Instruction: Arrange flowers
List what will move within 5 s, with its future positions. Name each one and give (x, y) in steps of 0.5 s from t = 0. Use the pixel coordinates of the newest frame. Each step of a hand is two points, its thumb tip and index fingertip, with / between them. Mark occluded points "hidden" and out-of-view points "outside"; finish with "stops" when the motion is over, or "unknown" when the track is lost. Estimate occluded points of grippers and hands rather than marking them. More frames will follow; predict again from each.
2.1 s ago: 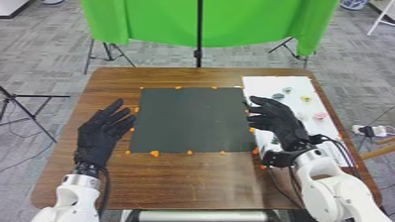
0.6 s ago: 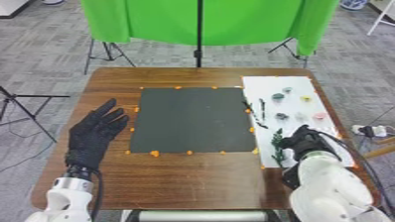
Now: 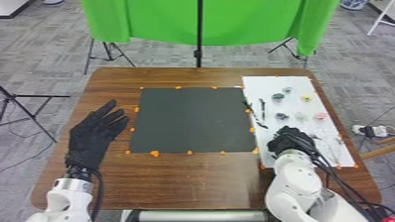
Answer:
leafy green sprig: hidden hidden (272, 145) (221, 131) hidden hidden hidden (162, 133) stops
left hand: (122, 128)/(128, 118) (121, 128)/(128, 118) (119, 127)/(127, 117) (118, 118)/(125, 108) (127, 101)/(135, 90) (131, 91)/(138, 80) (125, 90)/(133, 79) (119, 88)/(127, 78) (117, 94)/(125, 83) (115, 99)/(123, 89) (110, 106)/(118, 95)
right hand: (269, 147)/(276, 138) (268, 146)/(273, 139) (267, 137)/(272, 130) (214, 119)/(219, 112) (170, 124)/(173, 116) (160, 129)/(163, 122) (157, 123)/(162, 117) (154, 118)/(160, 112) (152, 132)/(157, 121) (150, 147)/(154, 130) (180, 143)/(187, 125)

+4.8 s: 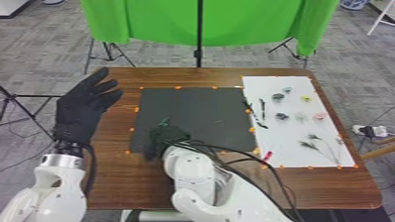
thin branching stem with tufts: (323, 149) hidden (323, 149) (321, 144) (317, 138) (308, 123) (217, 117) (188, 135) (186, 136) stops
left hand: (114, 102)/(122, 92) (104, 111)/(112, 101) (101, 117)/(109, 106) (101, 119)/(108, 108) (99, 119)/(106, 108) (98, 118)/(105, 108) (98, 117)/(105, 105) (101, 115)/(108, 104) (105, 115)/(112, 104) (109, 114)/(116, 103) (111, 114)/(118, 104)
right hand: (148, 155)/(152, 136) (228, 125)/(239, 110) (294, 128)/(310, 118) (316, 137)/(331, 129) (315, 135)/(325, 127) (309, 125)/(315, 120) (220, 117)/(225, 111) (189, 133)/(193, 124) (184, 133)/(188, 125) (179, 134)/(183, 126) (183, 132)/(188, 124)

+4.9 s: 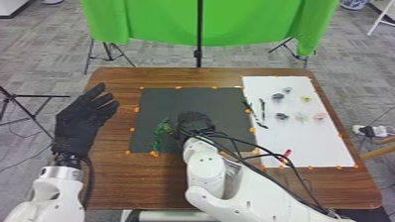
long dark green sprig: (254, 115) (254, 115) (254, 115) (254, 115) (254, 115) (255, 115) (254, 112) (243, 99) (215, 131) (217, 137) (219, 141)
short dark green sprig: (263, 109) hidden hidden hidden hidden hidden (261, 97) (235, 85) (209, 120) (218, 126) (224, 131)
left hand: (112, 113)/(119, 103) (107, 117)/(114, 107) (102, 121)/(109, 110) (102, 121)/(109, 110) (102, 121)/(109, 110) (102, 121)/(109, 110) (101, 121)/(109, 111) (101, 121)/(108, 111) (102, 122)/(109, 112) (104, 123)/(111, 112) (105, 123)/(112, 113)
right hand: (175, 135)/(180, 127) (215, 118)/(223, 111) (254, 101)/(265, 94) (251, 106)/(260, 99) (249, 110)/(254, 104) (250, 113)/(254, 107) (259, 101)/(264, 95) (241, 81)/(248, 75) (212, 116)/(218, 110) (222, 121)/(229, 116) (231, 125)/(239, 120)

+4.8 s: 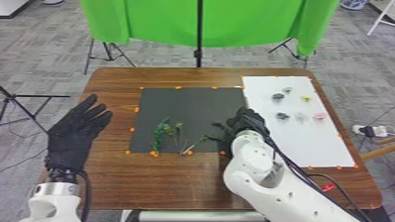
long dark green sprig: (219, 141) (220, 142) (220, 142) (217, 142) (216, 144) (216, 144) (215, 144) (213, 144) stops
right hand: (228, 123)/(235, 120) (235, 126)/(246, 122) (242, 129)/(256, 124) (230, 135)/(244, 128) (232, 134)/(246, 127) (234, 133)/(249, 126) (226, 136)/(241, 129) (218, 140)/(233, 131) (222, 138)/(235, 129) (236, 132)/(243, 121) (250, 125)/(252, 113)

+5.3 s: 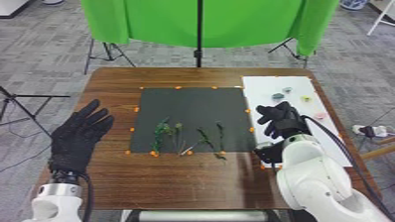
left hand: (107, 127)/(114, 117) (108, 125)/(115, 115) (109, 122)/(116, 112) (110, 121)/(117, 110) (110, 116)/(117, 105) (114, 101)/(125, 92) (113, 95)/(123, 83) (111, 90)/(118, 77) (104, 99)/(110, 86) (95, 118)/(101, 107) (95, 120)/(100, 109)
right hand: (259, 121)/(257, 109) (264, 120)/(264, 110) (270, 119)/(272, 111) (272, 116)/(276, 110) (219, 98)/(223, 91) (153, 109)/(154, 100) (139, 117)/(138, 105) (139, 122)/(135, 108) (158, 114)/(158, 101) (227, 101)/(236, 92) (294, 110)/(304, 103)

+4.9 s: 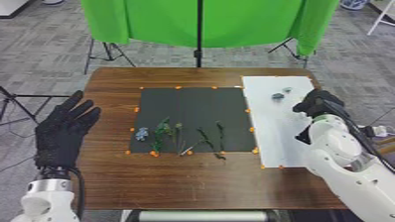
white flower: hidden hidden hidden (208, 97) hidden hidden (163, 118) stops
left hand: (94, 120)/(100, 109) (95, 120)/(101, 110) (95, 119)/(101, 109) (98, 109)/(104, 98) (104, 97)/(111, 86) (104, 101)/(111, 91) (104, 106)/(112, 96) (99, 114)/(106, 104) (95, 124)/(101, 114) (95, 128)/(101, 117) (96, 127)/(102, 117)
right hand: (294, 109)/(305, 102) (293, 112)/(300, 106) (259, 109)/(262, 103) (183, 106)/(183, 98) (145, 115)/(144, 104) (148, 115)/(146, 104) (151, 116)/(149, 103) (197, 95)/(201, 85) (271, 96)/(283, 89) (303, 110)/(315, 102) (305, 115)/(314, 109)

